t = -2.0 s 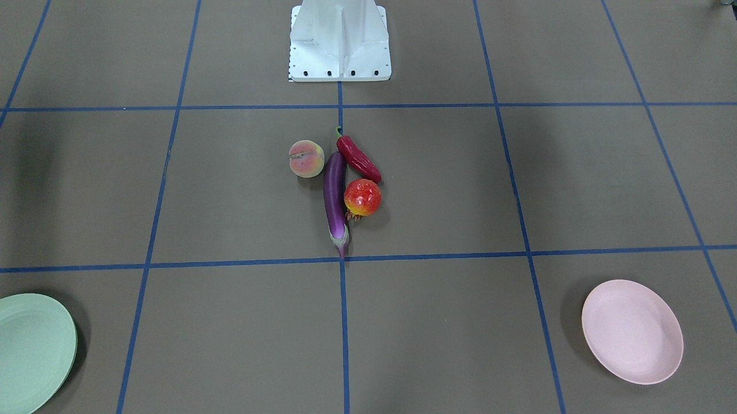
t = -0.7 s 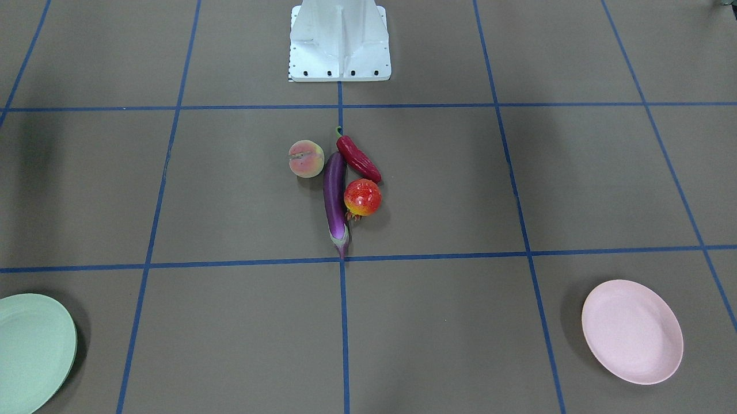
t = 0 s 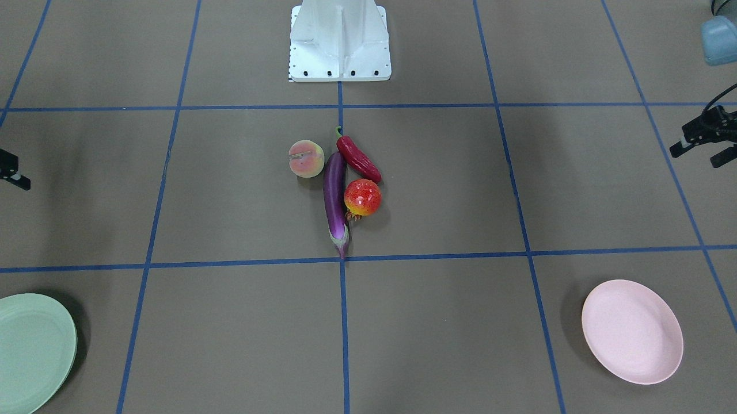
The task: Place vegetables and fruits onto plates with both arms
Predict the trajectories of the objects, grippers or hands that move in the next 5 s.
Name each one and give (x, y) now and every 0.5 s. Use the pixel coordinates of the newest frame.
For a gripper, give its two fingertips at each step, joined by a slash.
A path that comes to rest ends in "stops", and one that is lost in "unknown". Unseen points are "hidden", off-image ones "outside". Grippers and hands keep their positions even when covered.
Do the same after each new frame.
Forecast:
peach: (306, 159) (306, 159) (306, 159) (306, 159) (306, 159) (306, 159) (306, 159) (266, 184) (218, 213) (170, 243) (83, 309)
robot's left gripper: (708, 166)/(669, 156) (633, 177)/(597, 169) (574, 184)/(536, 179) (547, 190)/(509, 186) (545, 191)/(506, 188) (545, 191)/(506, 188) (545, 191)/(507, 188) (542, 190)/(504, 188) (496, 192)/(456, 191) (412, 220)/(368, 221) (376, 232)/(332, 233)
robot's right gripper: (31, 187)/outside (104, 190)/(59, 205) (196, 186)/(153, 193) (286, 160)/(247, 161) (317, 149)/(282, 147) (323, 154)/(286, 152) (325, 160)/(289, 157) (323, 160)/(294, 158) (292, 171)/(261, 167) (192, 241)/(154, 237) (94, 323)/(52, 316)

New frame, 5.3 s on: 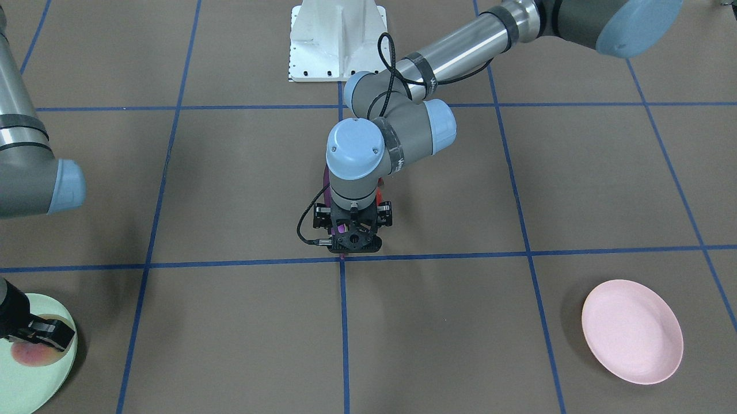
peach: (38, 344) (25, 345) (13, 347) (6, 346) hidden hidden hidden hidden (3, 339) stops
purple eggplant: (335, 202) (335, 202) (335, 202) (335, 202) (335, 202) (335, 202) (335, 202) (335, 198) (334, 193) (421, 225) (553, 276)
robot's left gripper: (372, 230)/(331, 231) (370, 226)/(330, 227) (369, 228)/(331, 228) (363, 230)/(323, 230) (362, 234)/(323, 234) (360, 233)/(324, 233) (351, 233)/(323, 232) (331, 232)/(315, 232) (337, 222)/(318, 223) (417, 259)/(399, 259) (565, 312)/(546, 313)
robot's right gripper: (63, 344)/(20, 336) (32, 355)/outside (27, 351)/outside (24, 351)/outside (23, 350)/outside (21, 346)/outside (7, 349)/outside (10, 347)/outside (51, 331)/outside (169, 288)/(125, 282) (268, 229)/(228, 226)

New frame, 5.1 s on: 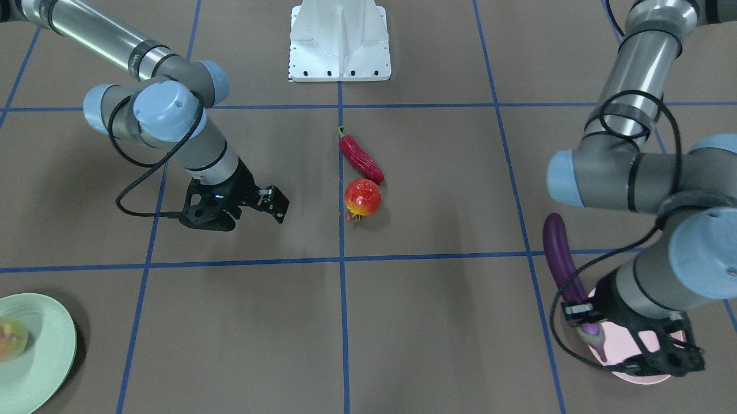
purple eggplant: (572, 284) (623, 303) (663, 320) (656, 328) (649, 335) (647, 342) stops
red pomegranate: (363, 198) (363, 198) (363, 198) (363, 198) (363, 198) (363, 198) (363, 198) (363, 198) (358, 203) (321, 229) (227, 281)
robot's left gripper: (585, 318)/(566, 319) (690, 339)/(674, 345) (692, 349)/(679, 358) (690, 356)/(676, 368) (701, 352)/(668, 377) (697, 353)/(661, 378) (690, 352)/(655, 377) (683, 354)/(647, 379) (615, 324)/(582, 351) (470, 251)/(444, 280) (406, 186)/(383, 215)
robot's right gripper: (278, 223)/(238, 219) (309, 201)/(270, 199) (313, 199)/(274, 197) (314, 198)/(275, 197) (334, 191)/(295, 189) (367, 191)/(329, 187) (378, 192)/(340, 188) (380, 197)/(345, 192) (379, 199)/(348, 194) (351, 223)/(319, 216) (266, 280)/(232, 272)

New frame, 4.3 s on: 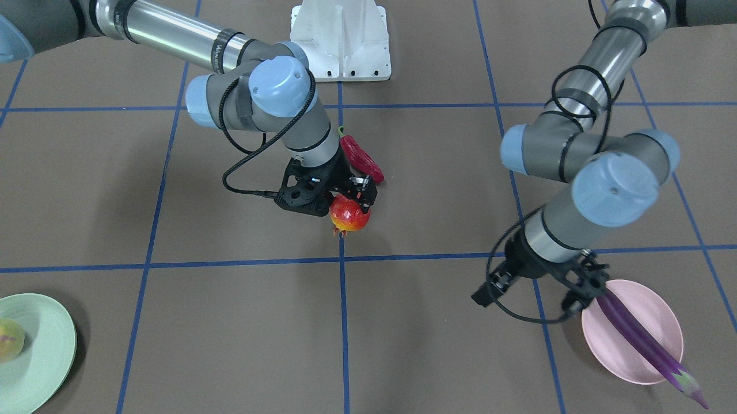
red pomegranate: (349, 213) (255, 265) (161, 318) (73, 367) (31, 380) (15, 379) (16, 377) (21, 377) stops
red chili pepper: (359, 158) (360, 158) (361, 158) (362, 158) (366, 155) (368, 158) (421, 194) (513, 253) (604, 311) (613, 332) (623, 353)
robot's left gripper: (509, 273)/(482, 302) (420, 203)/(396, 233) (383, 160)/(362, 186) (370, 143)/(349, 167) (365, 141)/(347, 161) (357, 149)/(349, 158) (370, 170)/(362, 179) (434, 215)/(425, 225) (594, 303)/(583, 313) (651, 345)/(640, 355) (642, 347)/(627, 360)
robot's right gripper: (366, 211)/(335, 205) (295, 260)/(262, 252) (191, 326)/(154, 317) (92, 367)/(53, 355) (38, 386)/outside (25, 383)/outside (25, 375)/outside (36, 372)/outside (91, 316)/(43, 307) (123, 271)/(79, 265) (134, 219)/(92, 217)

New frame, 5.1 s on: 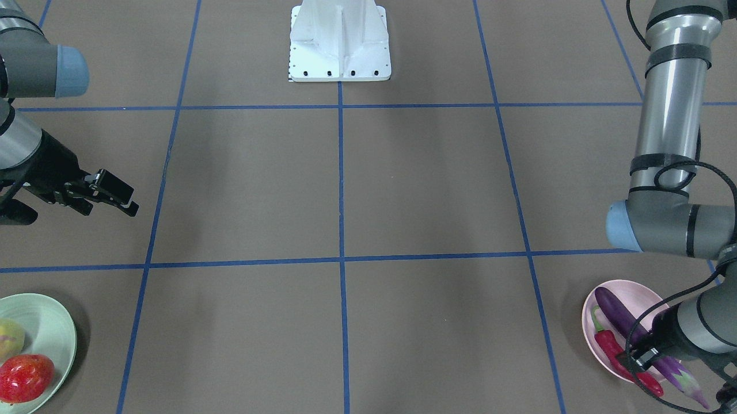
robot's left gripper: (641, 346)/(623, 360) (642, 339)/(606, 362) (661, 283)/(623, 292) (715, 206)/(677, 203) outside/(731, 168) outside outside outside stops
robot's right gripper: (134, 214)/(92, 213) (122, 198)/(81, 198) (80, 183)/(38, 182) (2, 170)/outside outside outside outside outside outside outside outside

